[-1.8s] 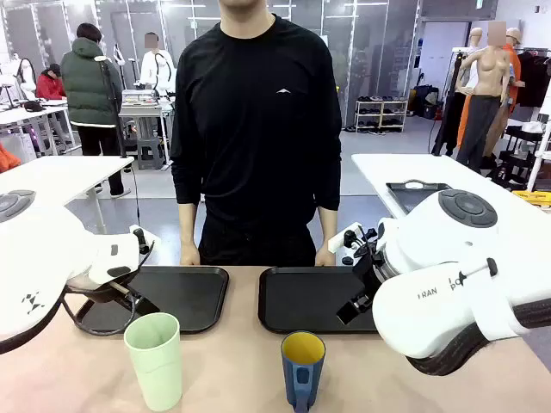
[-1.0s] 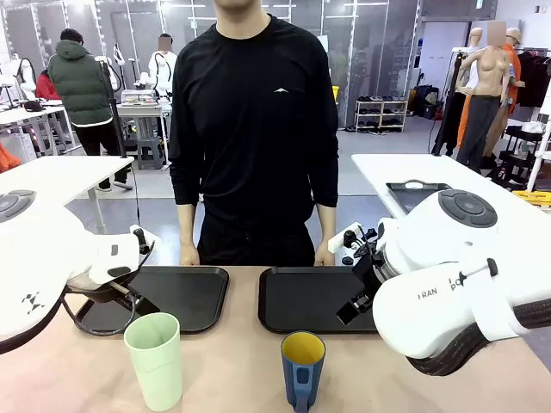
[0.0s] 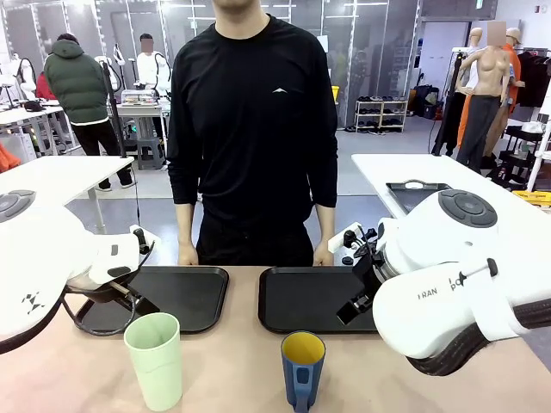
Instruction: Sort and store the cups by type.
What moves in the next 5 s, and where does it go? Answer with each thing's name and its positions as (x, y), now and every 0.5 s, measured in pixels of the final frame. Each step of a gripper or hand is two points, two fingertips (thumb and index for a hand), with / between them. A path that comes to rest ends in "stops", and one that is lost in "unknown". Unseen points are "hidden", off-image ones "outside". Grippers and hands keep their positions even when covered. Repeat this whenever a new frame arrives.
robot's left gripper: (156, 318)/(129, 299) (155, 318)/(128, 299) (152, 271)/(123, 252) (155, 200)/(121, 180) (153, 198)/(120, 177) (131, 221)/(100, 199) (104, 268)/(80, 246) (100, 295)/(75, 277) (93, 299)/(66, 284) stops
robot's right gripper: (372, 297)/(343, 318) (373, 295)/(344, 316) (381, 241)/(349, 264) (382, 163)/(346, 190) (385, 152)/(347, 181) (399, 192)/(364, 218) (422, 246)/(391, 268) (420, 276)/(390, 291) (430, 282)/(399, 294) stops

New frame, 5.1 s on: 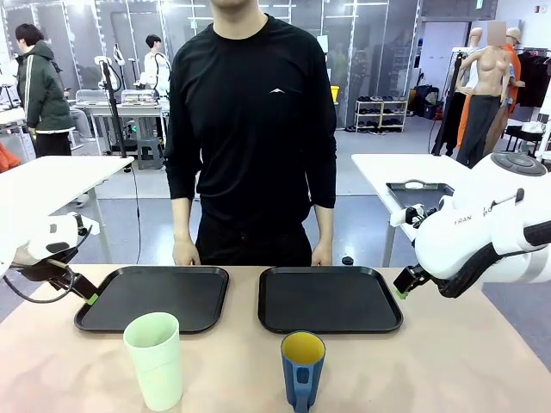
hand on the left: (198, 266)/(187, 273) (194, 254)/(177, 272) (189, 242)/(168, 272) (185, 243)/(164, 276) (186, 248)/(163, 281) (188, 248)/(164, 282) (190, 248)/(165, 281) (190, 248)/(165, 282) (190, 249)/(166, 283) stops
hand on the right: (313, 269)/(320, 277) (302, 264)/(307, 272) (292, 259)/(294, 266) (294, 258)/(296, 265) (300, 263)/(305, 268) (306, 265)/(312, 270) (310, 266)/(316, 271) stops
robot's left gripper: (92, 301)/(64, 286) (92, 301)/(64, 286) (92, 301)/(64, 286) (92, 301)/(64, 286) (92, 301)/(64, 286) (84, 317)/(60, 298) (70, 328)/(60, 302) (36, 362)/(40, 332) (42, 359)/(46, 329) (33, 370)/(48, 334) (59, 366)/(79, 332)

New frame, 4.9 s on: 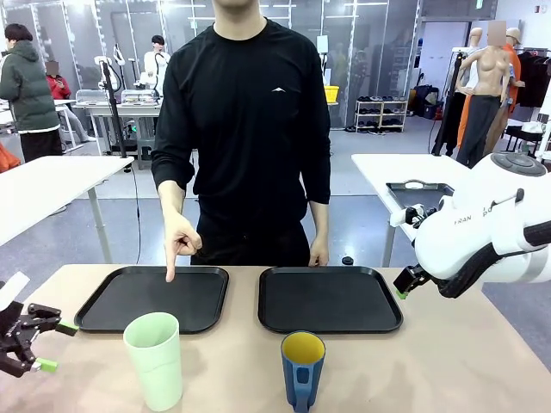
hand on the left: (194, 248)/(169, 281) (195, 248)/(170, 281) (195, 249)/(171, 282) (195, 249)/(171, 283) (195, 249)/(172, 283) (196, 248)/(173, 281) (197, 248)/(174, 281) (198, 248)/(176, 281) (200, 250)/(177, 281) (200, 250)/(179, 280) (201, 253)/(185, 271)
robot's left gripper: (55, 370)/(74, 335) (58, 348)/(81, 319) (62, 342)/(88, 313) (61, 343)/(86, 314) (79, 346)/(106, 315) (106, 350)/(135, 319) (117, 372)/(151, 339) (125, 374)/(159, 342) (132, 376)/(167, 344) (148, 377)/(184, 345) (153, 388)/(191, 356)

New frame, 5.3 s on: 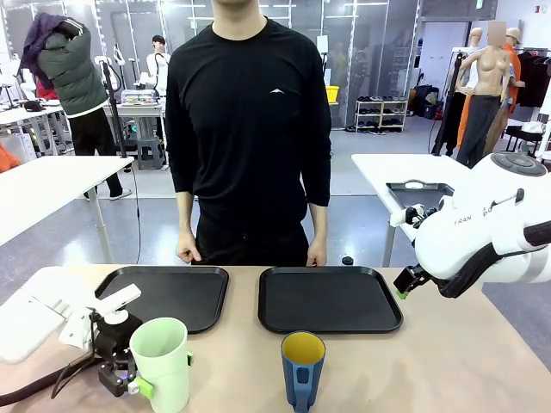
light green plastic cup: (162, 365) (160, 366) (141, 341) (107, 314) (96, 304) (98, 306) (98, 306) (98, 306) (98, 306) (99, 300) (108, 280)
hand on the left: (200, 259)/(189, 261) (190, 263)/(184, 266) (187, 266)/(182, 270) (187, 267)/(182, 271) (187, 266)/(182, 270) (180, 240)/(173, 241) (159, 151)/(143, 148) (176, 217)/(154, 243) (178, 233)/(159, 267) (185, 233)/(165, 266) (190, 231)/(169, 263)
hand on the right: (308, 266)/(315, 271) (305, 267)/(313, 272) (305, 266)/(312, 271) (305, 266)/(311, 270) (304, 266)/(310, 270) (302, 266)/(309, 271) (299, 266)/(305, 271) (293, 261)/(296, 267) (293, 255)/(295, 263) (298, 261)/(302, 266) (302, 264)/(307, 268)
robot's left gripper: (158, 392)/(191, 364) (167, 389)/(184, 375) (147, 370)/(176, 341) (108, 332)/(131, 303) (103, 327)/(126, 298) (104, 328)/(127, 299) (104, 328)/(127, 299) (104, 328)/(127, 299) (104, 328)/(127, 300) (104, 325)/(127, 297) (118, 281)/(135, 259)

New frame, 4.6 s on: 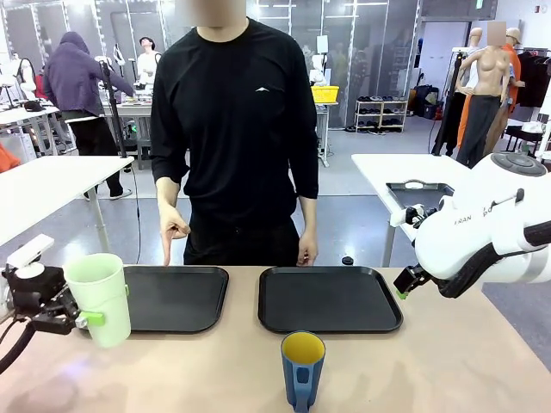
light green plastic cup: (99, 299) (110, 276) (121, 253) (125, 246) (130, 256) (133, 265) (134, 269) (135, 273) (134, 272) (132, 272) (129, 272)
hand on the left: (187, 232)/(166, 265) (190, 231)/(169, 262) (194, 229)/(173, 259) (196, 228)/(175, 257) (197, 227)/(176, 257) (197, 228)/(176, 258) (197, 230)/(176, 260) (196, 233)/(177, 257) (193, 249)/(184, 253) (195, 265)/(187, 267) (195, 266)/(187, 270)
hand on the right: (300, 262)/(304, 267) (303, 264)/(308, 268) stops
robot's left gripper: (106, 321)/(127, 293) (122, 271)/(137, 251) (133, 257)/(146, 239) (133, 257)/(146, 240) (139, 272)/(151, 253) (142, 282)/(153, 262) (144, 287)/(155, 268) (142, 286)/(153, 268) (139, 287)/(151, 268) (130, 285)/(142, 267) (112, 288)/(124, 271)

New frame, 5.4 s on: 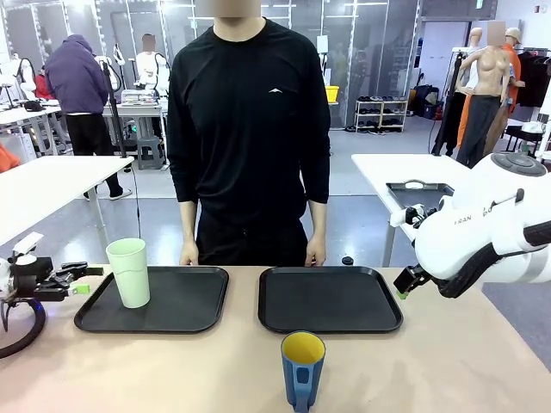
hand on the left: (195, 267)/(188, 271) (195, 267)/(188, 271) (195, 267)/(188, 271) (195, 267)/(188, 271) (194, 267)/(187, 271) (194, 267)/(187, 271) (193, 267)/(186, 272) (193, 267)/(186, 272) (182, 268)/(176, 274) (178, 269)/(171, 276) (186, 269)/(179, 276)
hand on the right: (307, 265)/(312, 268) (307, 265)/(312, 268) (307, 265)/(312, 268) (307, 265)/(312, 268) (306, 265)/(311, 268) (301, 253)/(309, 259) (291, 224)/(305, 236) (281, 195)/(300, 213) (270, 236)/(294, 269) (264, 237)/(288, 270) (266, 248)/(288, 284)
robot's left gripper: (91, 290)/(104, 272) (90, 289)/(103, 271) (90, 289)/(103, 271) (83, 285)/(94, 266) (63, 306)/(79, 280) (57, 282)/(67, 252) (37, 292)/(35, 259) (33, 297)/(29, 264) stops

